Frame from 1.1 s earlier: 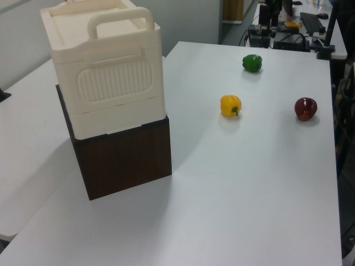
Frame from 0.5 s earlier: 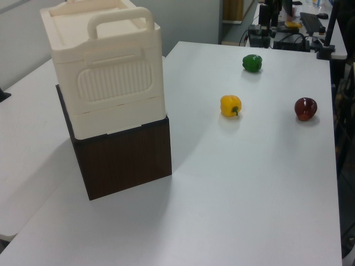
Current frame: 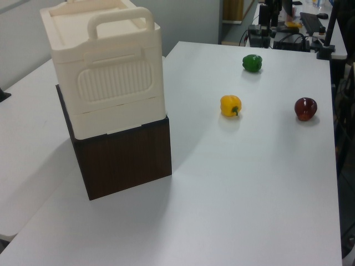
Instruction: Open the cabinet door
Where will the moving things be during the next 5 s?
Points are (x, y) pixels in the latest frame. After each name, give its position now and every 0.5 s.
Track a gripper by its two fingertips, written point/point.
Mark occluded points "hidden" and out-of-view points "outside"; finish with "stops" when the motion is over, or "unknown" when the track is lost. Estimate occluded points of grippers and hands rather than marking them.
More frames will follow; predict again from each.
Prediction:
gripper: (275, 27)/(266, 37) (275, 27)/(266, 37) (276, 28)/(267, 38) (278, 30)/(270, 40) (277, 33)/(269, 42) (277, 35)/(268, 44) (269, 41)/(267, 46) (238, 39)/(239, 42) (217, 44)/(220, 49) (203, 43)/(208, 50) (194, 42)/(198, 49)

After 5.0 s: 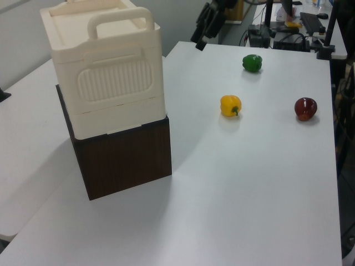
cream plastic cabinet door: (148, 54) (148, 54) (148, 54) (148, 54) (148, 54) (149, 54) (160, 52) (171, 46) (175, 41) (176, 38) (176, 37)
gripper: (194, 42)/(199, 49) (177, 49)/(181, 58) (165, 61)/(168, 70) (161, 69)/(163, 75) (161, 72)/(162, 74) (161, 72)/(162, 74) (180, 67)/(181, 68) (233, 43)/(235, 49) (253, 35)/(247, 43) (267, 27)/(259, 35) (266, 29)/(259, 37)

